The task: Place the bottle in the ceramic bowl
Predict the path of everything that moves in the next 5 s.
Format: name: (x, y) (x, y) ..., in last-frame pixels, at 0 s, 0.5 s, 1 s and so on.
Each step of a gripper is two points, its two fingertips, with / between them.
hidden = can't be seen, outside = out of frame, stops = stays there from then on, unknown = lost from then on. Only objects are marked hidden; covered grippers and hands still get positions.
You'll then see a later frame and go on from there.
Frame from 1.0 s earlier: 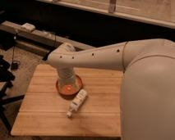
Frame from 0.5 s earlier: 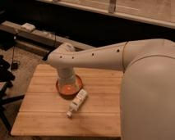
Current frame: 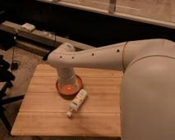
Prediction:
robot's right gripper: (61, 92)/(78, 90) (61, 92)/(78, 90) (61, 92)/(78, 90) (63, 93)/(80, 92) (68, 99)/(84, 98) (69, 102)/(84, 101) (68, 105)/(83, 105) (68, 106)/(83, 106) (69, 107)/(84, 107) (71, 106)/(86, 107) (72, 106)/(86, 106)

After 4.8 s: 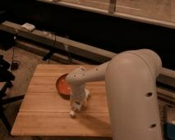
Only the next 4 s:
white-labeled plastic bottle: (80, 101) (82, 101) (83, 100) (81, 94) (78, 87) (75, 80) (70, 76) (69, 76) (69, 83)
robot's right gripper: (71, 106)/(86, 106) (76, 106)/(85, 106) (80, 105)/(84, 105) (85, 100)/(89, 100) (77, 91)/(81, 91) (73, 86)/(77, 85) (66, 83)/(76, 82) (60, 83)/(77, 80) (60, 82)/(78, 80)

